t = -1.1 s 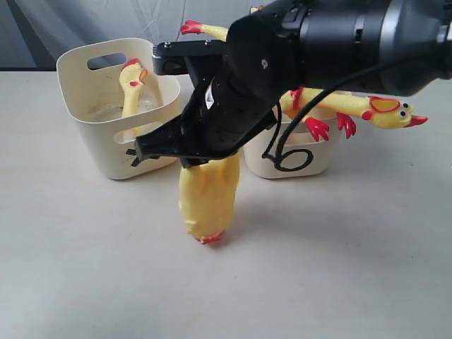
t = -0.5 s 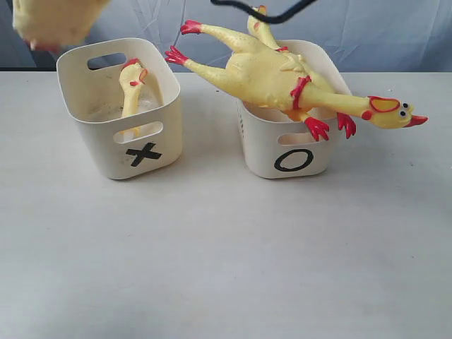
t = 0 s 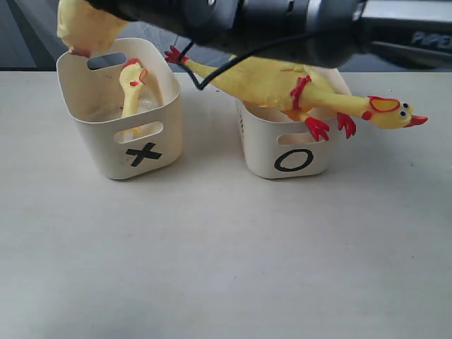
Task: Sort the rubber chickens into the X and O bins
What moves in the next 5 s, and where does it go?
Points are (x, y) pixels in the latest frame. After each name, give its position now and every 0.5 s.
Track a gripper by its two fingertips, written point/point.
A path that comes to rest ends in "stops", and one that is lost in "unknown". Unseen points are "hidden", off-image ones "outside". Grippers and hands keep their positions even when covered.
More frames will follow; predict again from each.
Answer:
headless yellow rubber chicken: (90, 20) (119, 78) (138, 112) stops
robot's right gripper: outside (90, 21)/(124, 24) outside outside (419, 41)/(419, 41) outside outside outside outside stops

